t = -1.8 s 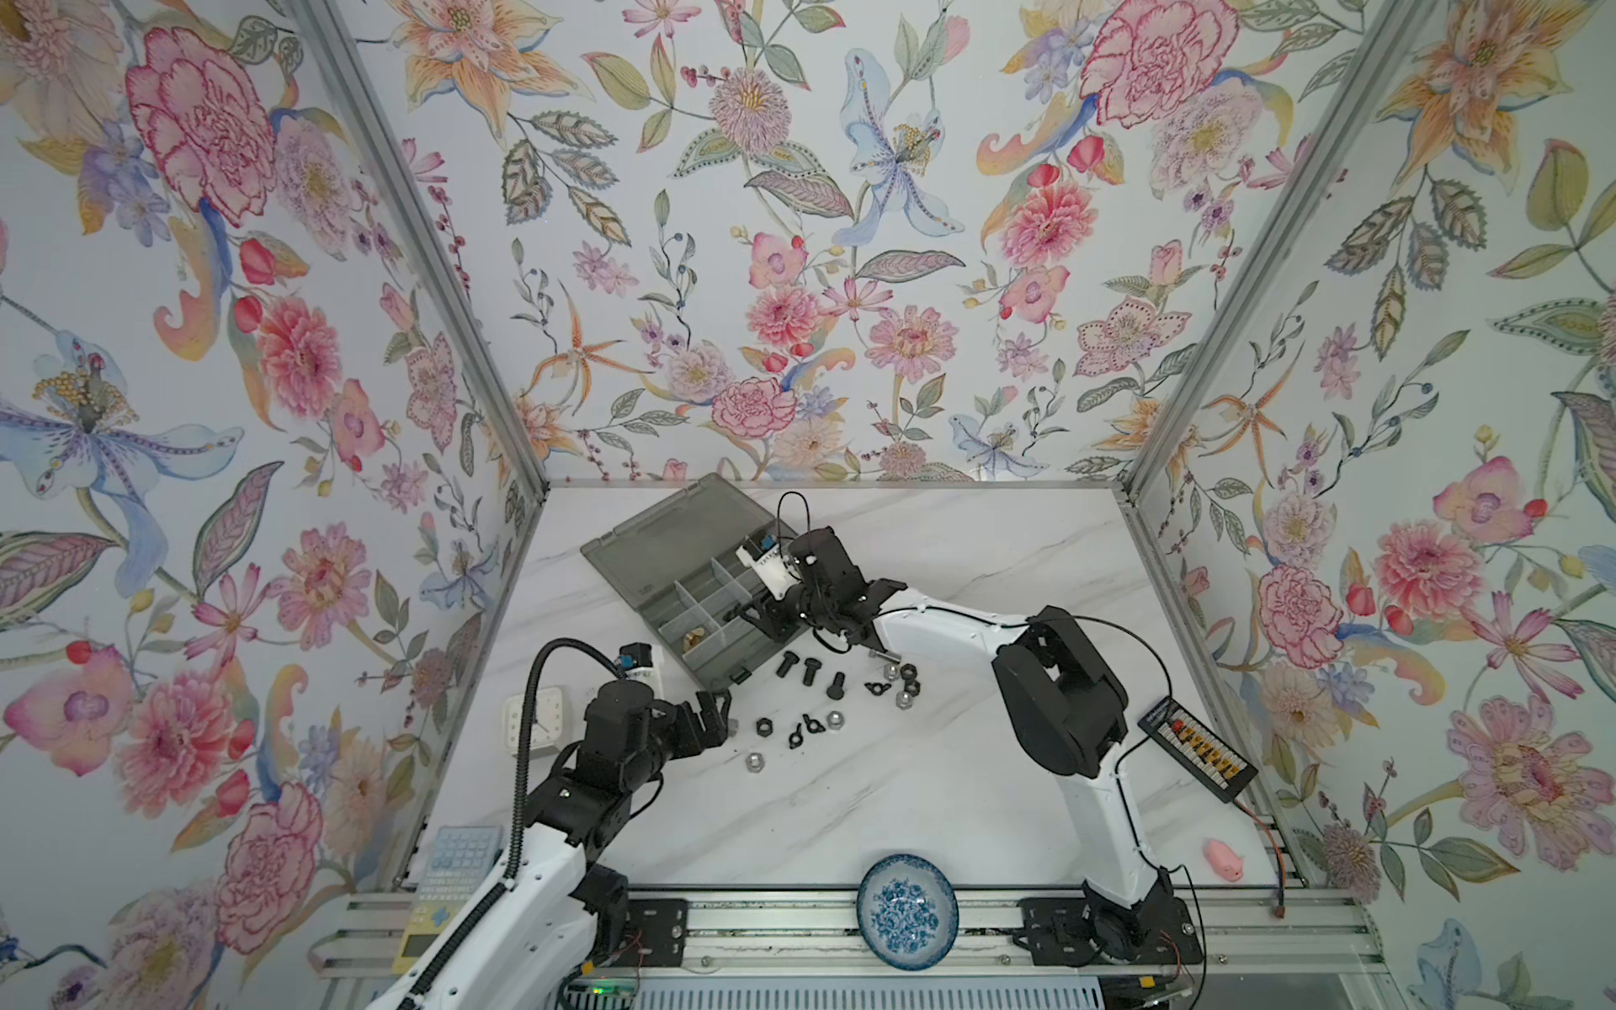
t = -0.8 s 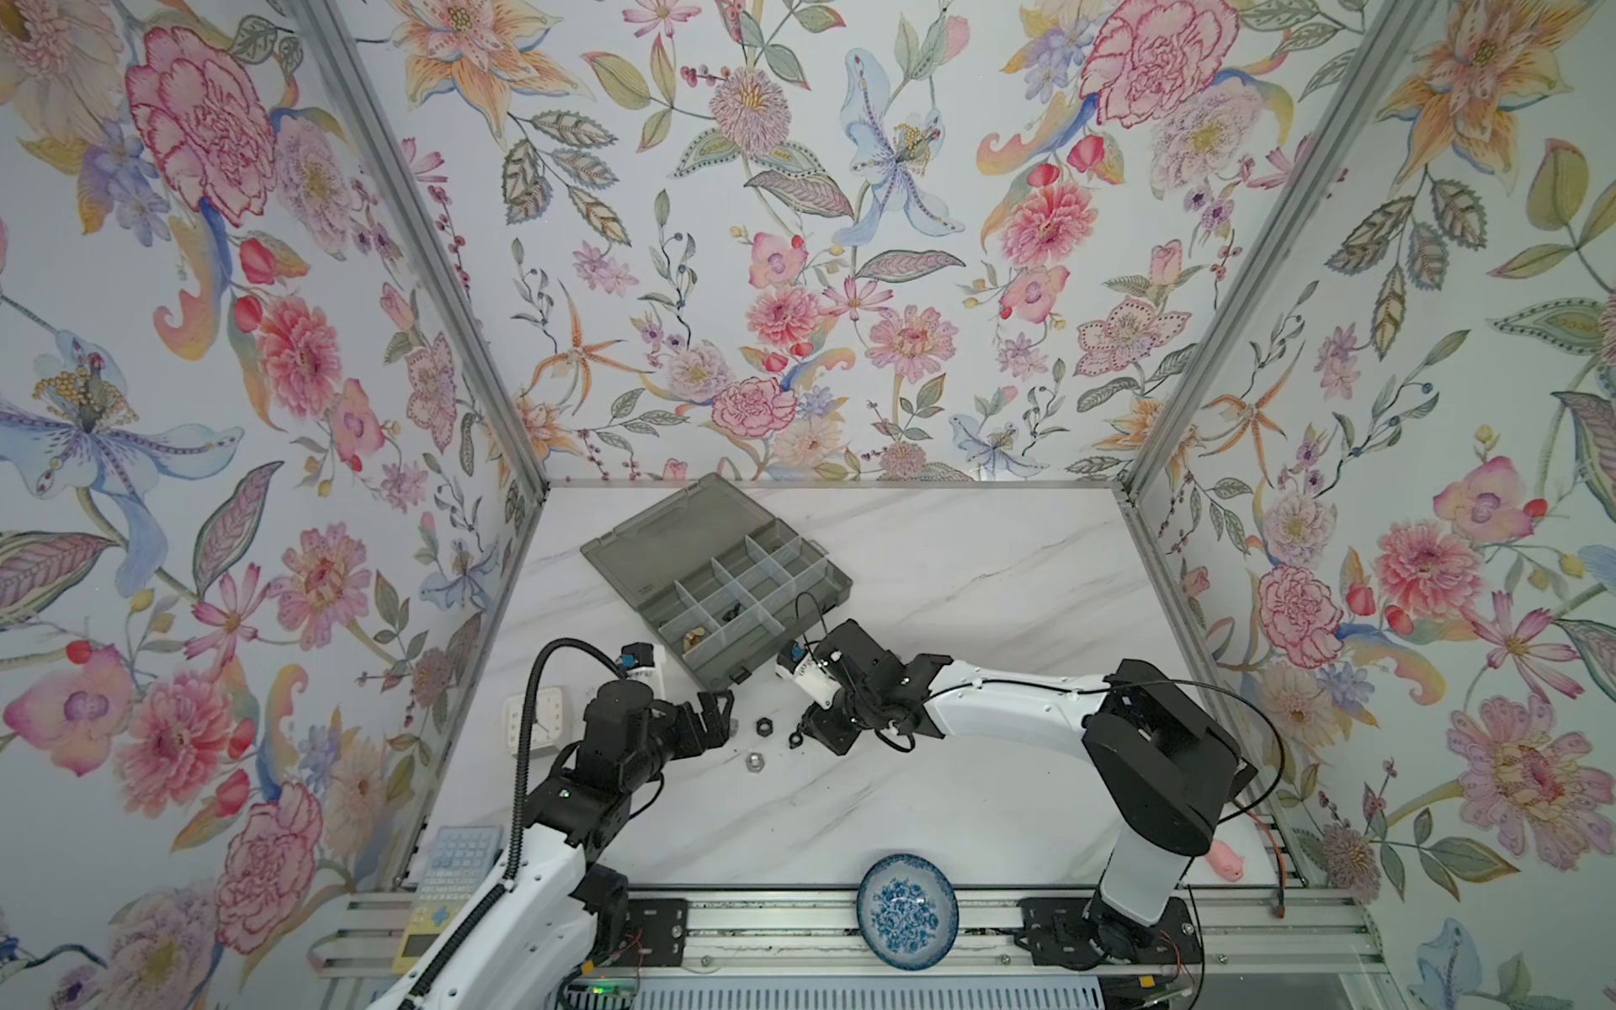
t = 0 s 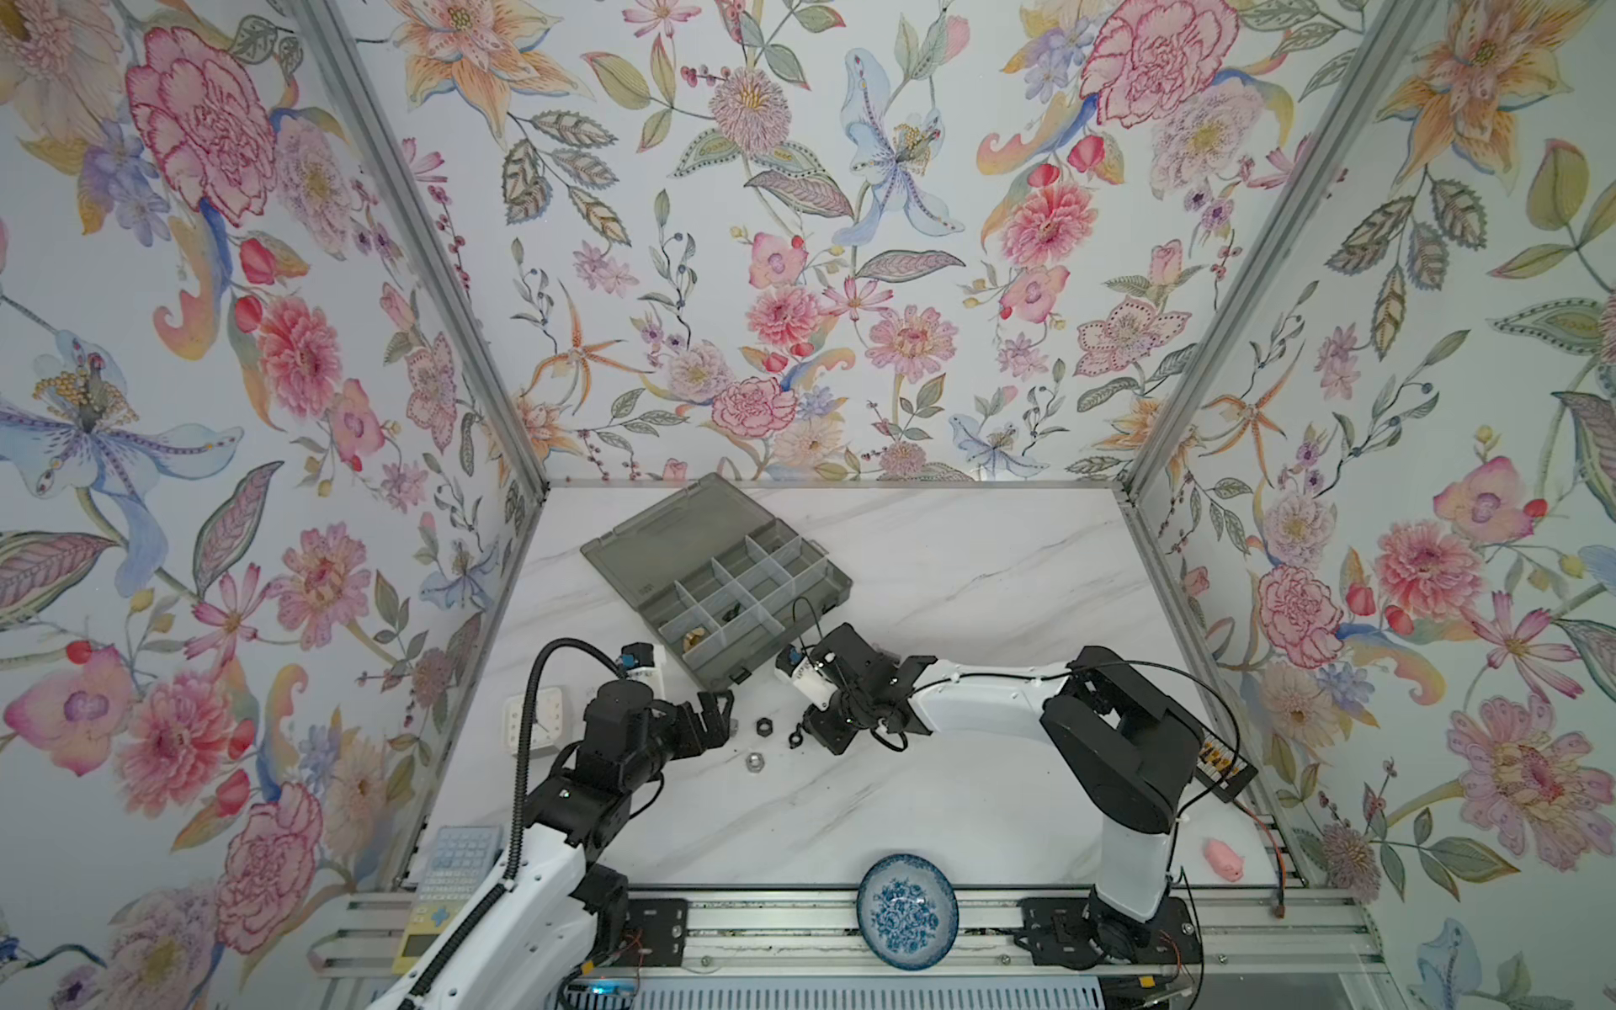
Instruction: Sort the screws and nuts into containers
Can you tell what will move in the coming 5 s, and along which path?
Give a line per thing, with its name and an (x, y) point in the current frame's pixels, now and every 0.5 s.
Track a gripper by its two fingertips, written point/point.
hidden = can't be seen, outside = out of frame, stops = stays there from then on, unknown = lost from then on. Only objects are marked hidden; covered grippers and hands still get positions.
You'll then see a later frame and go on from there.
robot's right gripper: (805, 728)/(814, 715) (805, 719)/(807, 715) (803, 696)/(804, 695) (750, 601)/(751, 600) (729, 589)/(731, 587) (715, 577)/(716, 576) (715, 590)/(717, 589) (715, 597)/(725, 590) (743, 604)/(764, 587) (776, 696)/(809, 679) (793, 728)/(823, 716)

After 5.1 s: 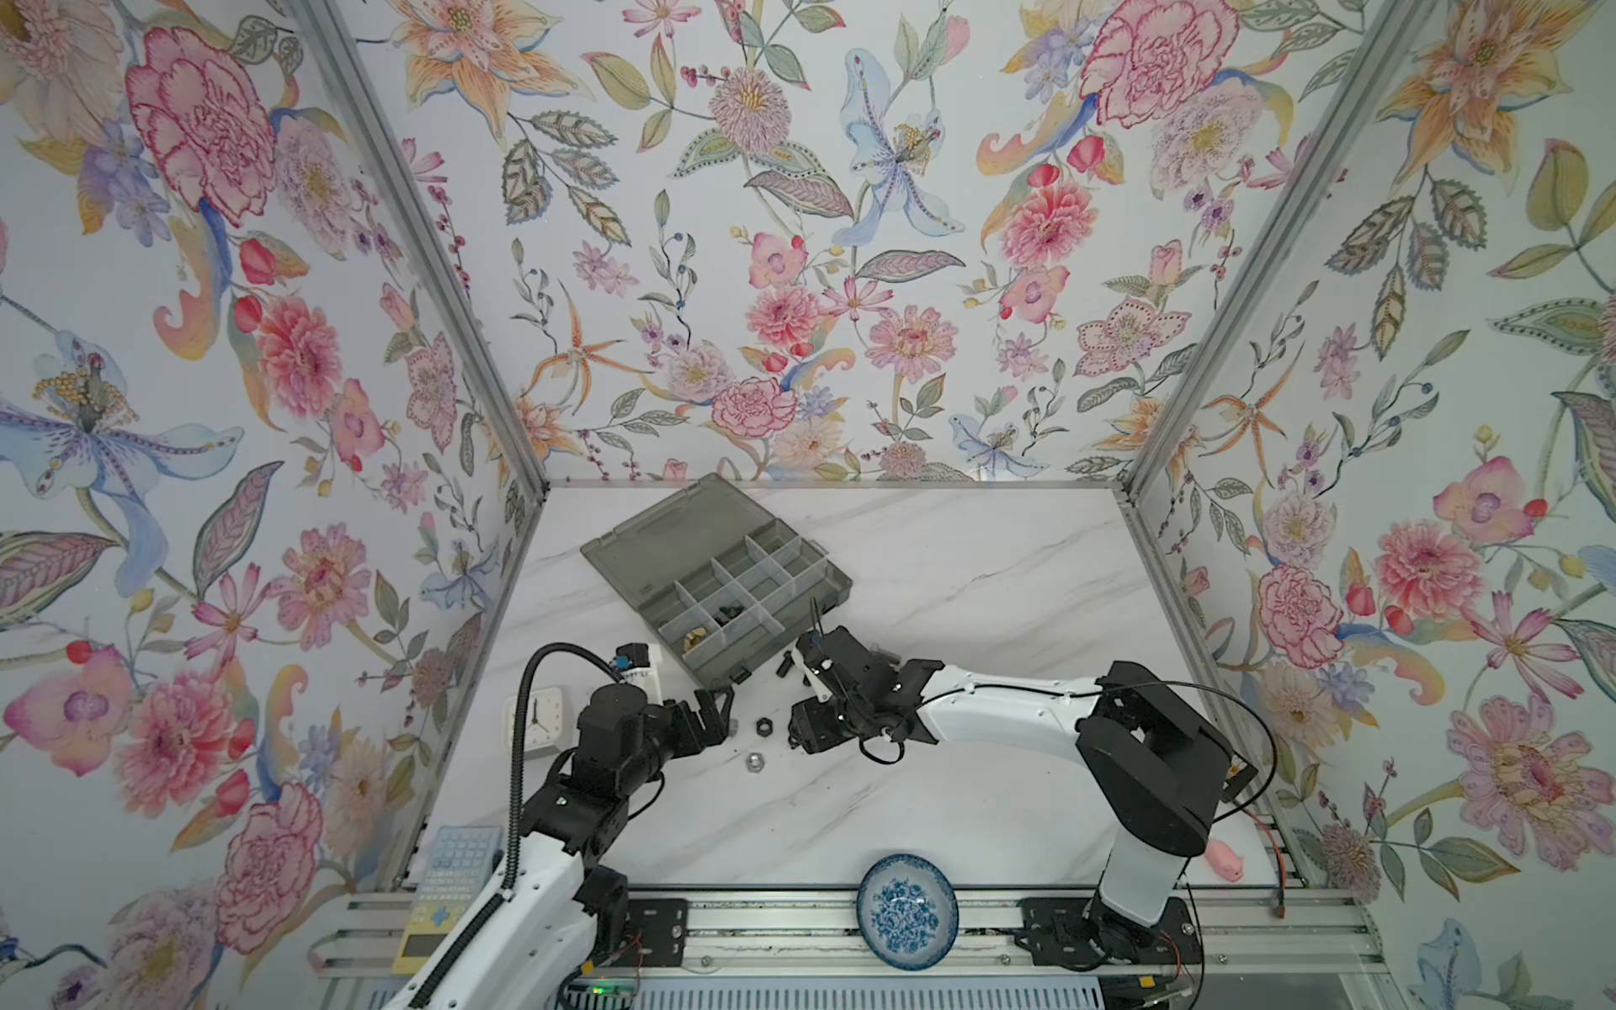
robot's right gripper: (791, 730)/(821, 718) (786, 737)/(807, 728) (784, 737)/(800, 730) (786, 737)/(798, 732) (787, 734)/(793, 731) (787, 731)/(789, 730) (784, 722)/(785, 721) (766, 625)/(767, 624) (732, 577)/(733, 576) (727, 585)/(728, 584) (728, 595)/(729, 595)

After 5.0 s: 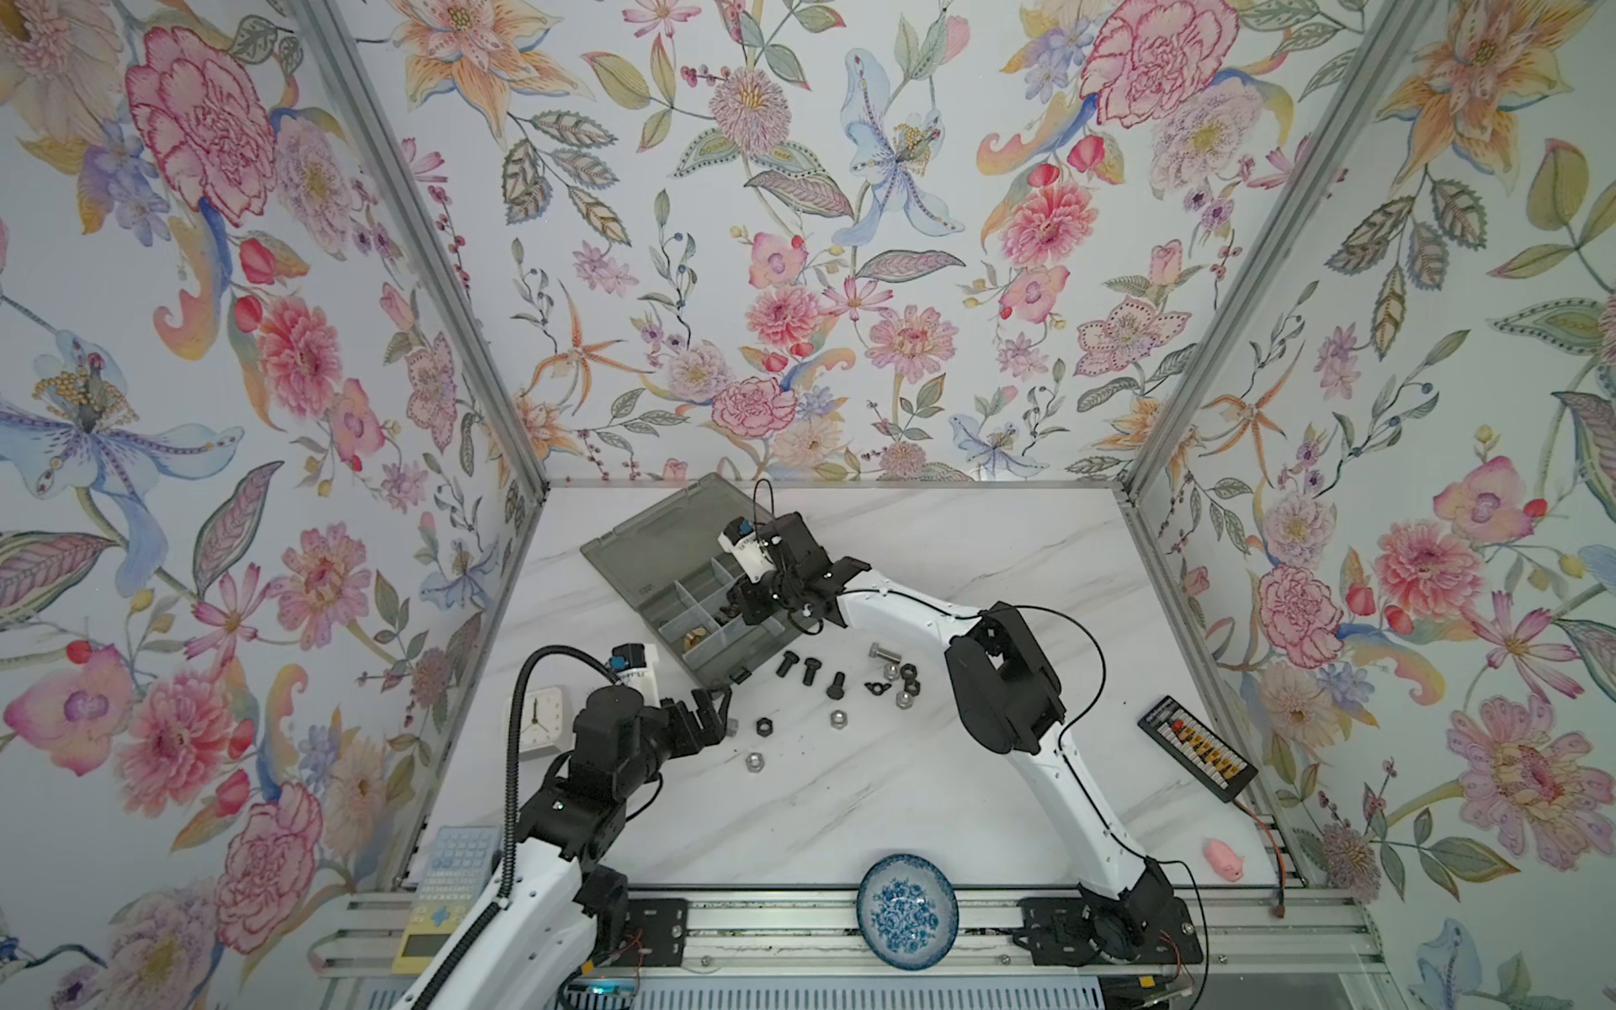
robot's right gripper: (728, 595)/(729, 595) (723, 598)/(735, 590) (765, 597)/(786, 583) (847, 672)/(870, 657) (864, 708)/(877, 686) (858, 693)/(868, 674) (867, 685)/(876, 669) (866, 689)/(875, 674) stops

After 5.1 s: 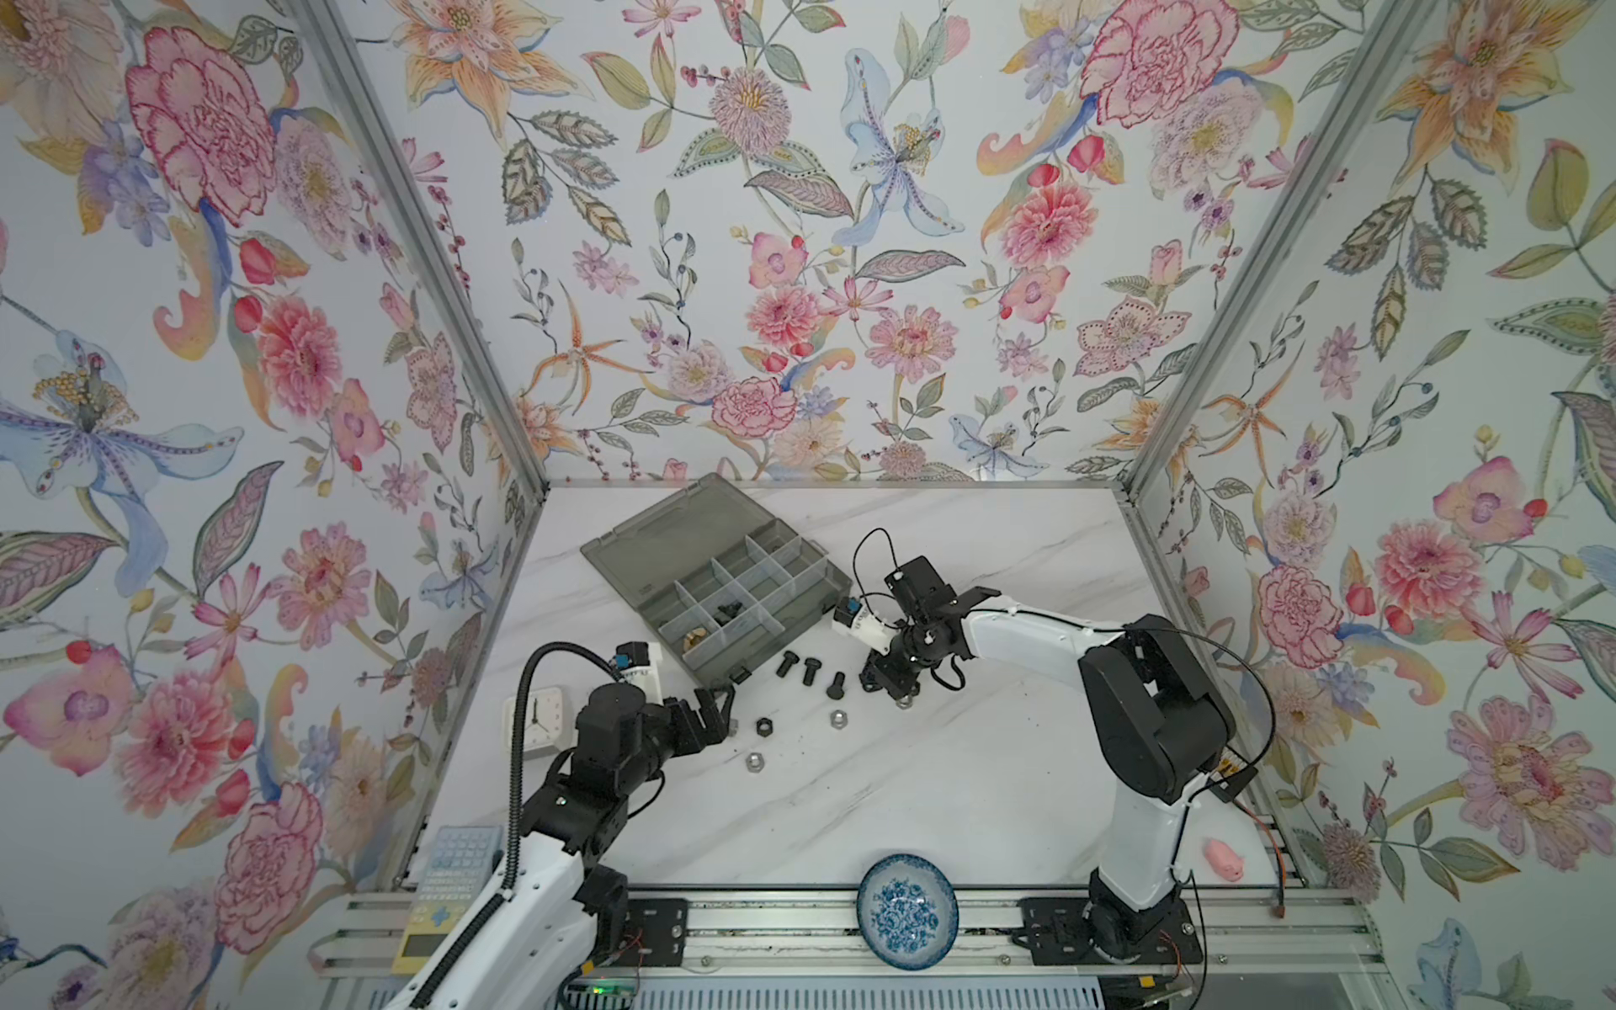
black wing nut: (869, 682) (829, 642) (781, 609) (739, 583) (732, 599) stops
robot's left gripper: (679, 701)/(732, 689) (679, 701)/(732, 689) (678, 698)/(731, 687) (677, 698)/(730, 687) (676, 698)/(729, 687) (675, 701)/(728, 689) (661, 721)/(717, 705) (668, 711)/(727, 696) (684, 714)/(741, 707) (687, 720)/(740, 715) (696, 730)/(742, 727)
robot's right gripper: (864, 679)/(864, 678) (817, 596)/(817, 595) (753, 569)/(753, 568) (735, 578)/(736, 577) (731, 587)/(732, 587) (728, 593)/(731, 590) (736, 605)/(747, 596) (793, 617)/(809, 604) (818, 638)/(834, 626) (834, 625)/(852, 614) (832, 638)/(848, 628)

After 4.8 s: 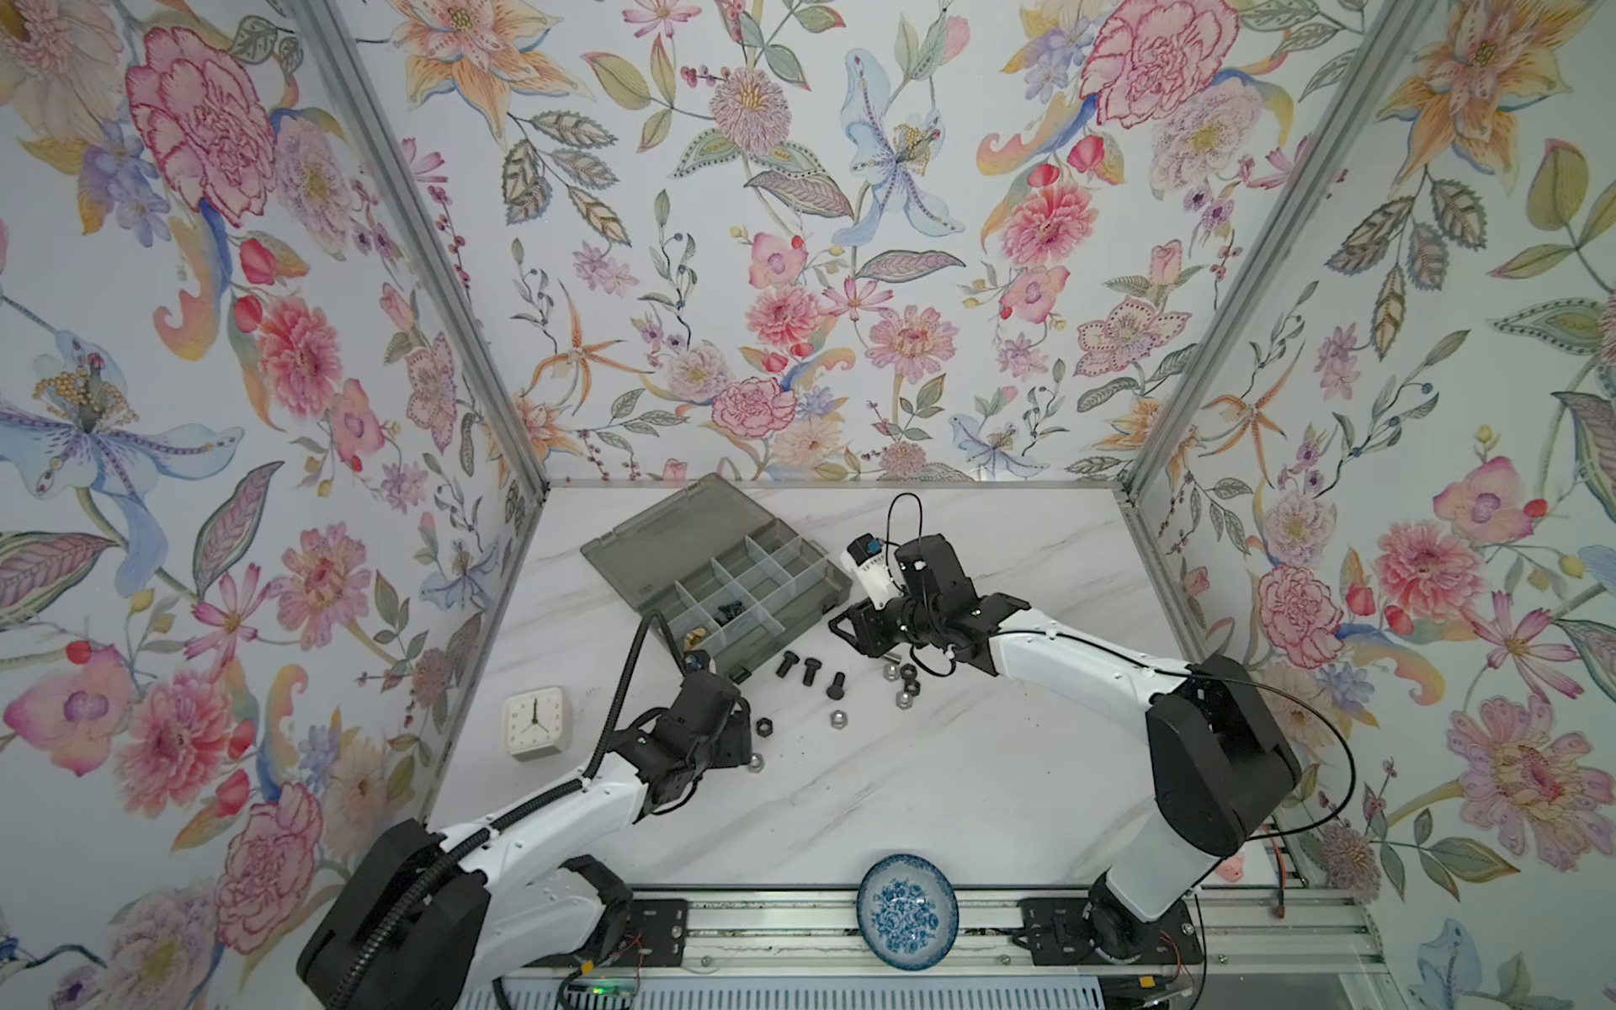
robot's left gripper: (695, 730)/(746, 727) (702, 725)/(743, 723) (713, 727)/(744, 726) (718, 728)/(742, 727) (728, 726)/(744, 726) (733, 724)/(741, 724) (759, 623)/(767, 624) (752, 559)/(760, 559) (774, 570)/(781, 570) (769, 572)/(777, 573) (748, 568)/(783, 569)
robot's right gripper: (830, 626)/(848, 616) (834, 646)/(850, 637) (832, 646)/(849, 638) (832, 646)/(849, 638) (832, 647)/(849, 639) (833, 648)/(849, 640) (844, 651)/(861, 644) (851, 658)/(868, 650) stops

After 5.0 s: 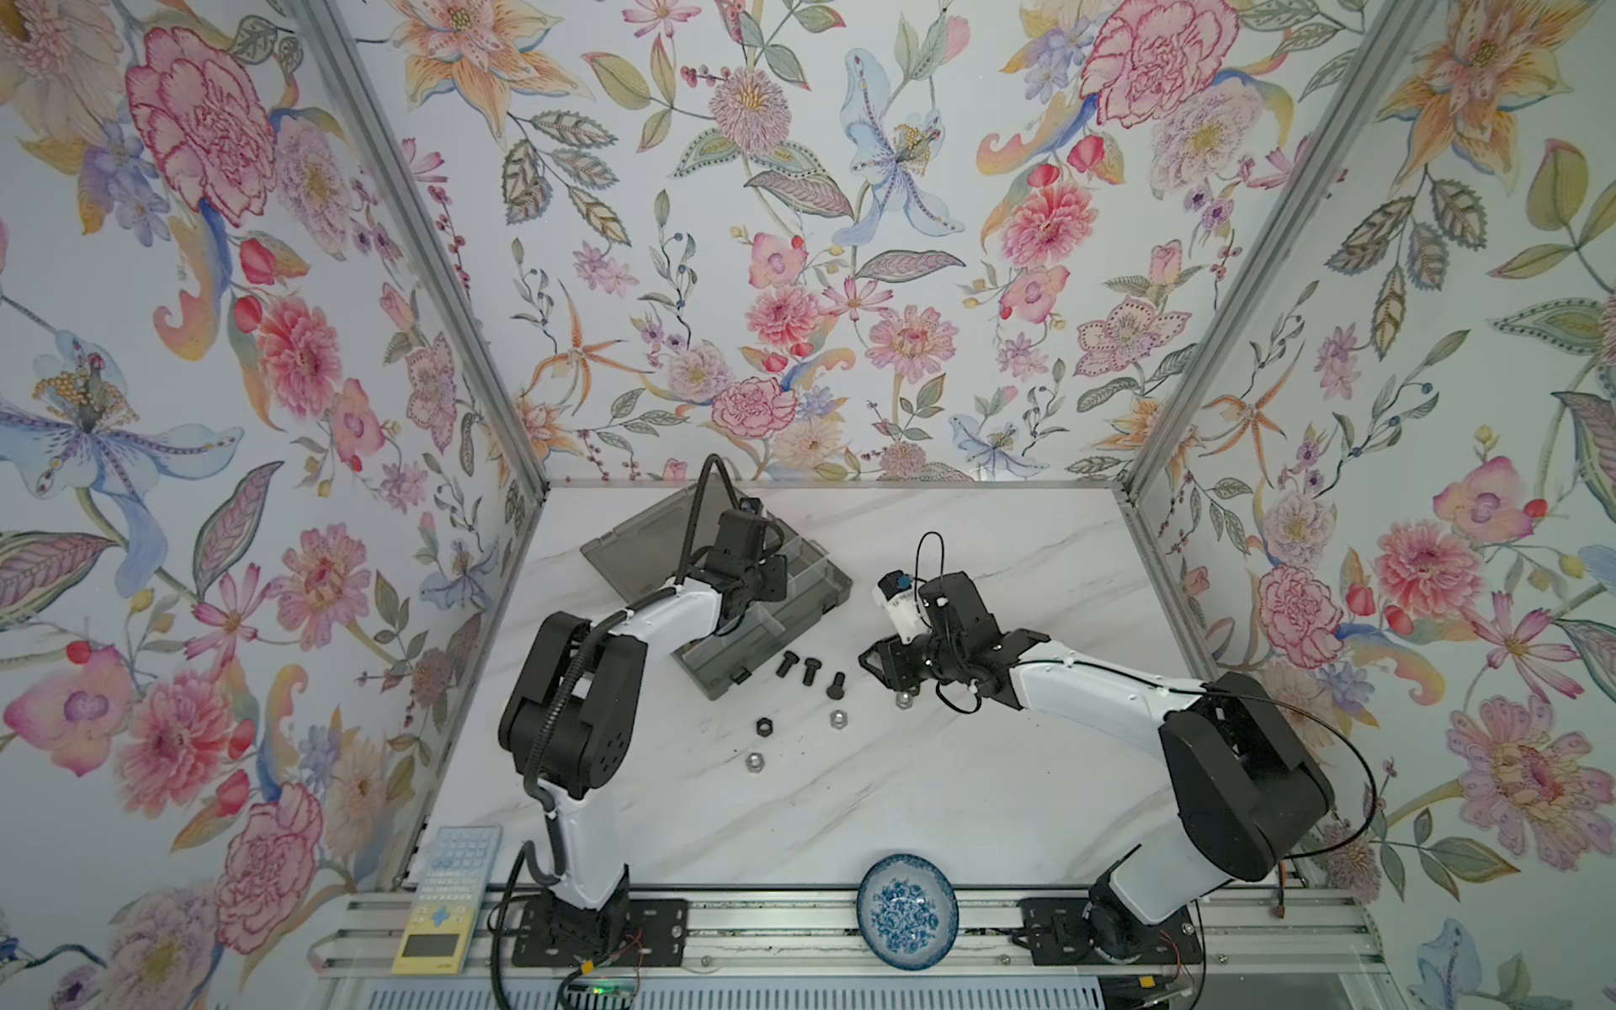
robot's left gripper: (748, 568)/(783, 569) (755, 585)/(804, 593) (726, 728)/(778, 729) (730, 764)/(784, 764) (733, 764)/(779, 763) (738, 767)/(771, 766) (744, 763)/(770, 762) (749, 761)/(767, 761) (752, 725)/(769, 725) (727, 576)/(743, 574) (761, 546)/(775, 546)

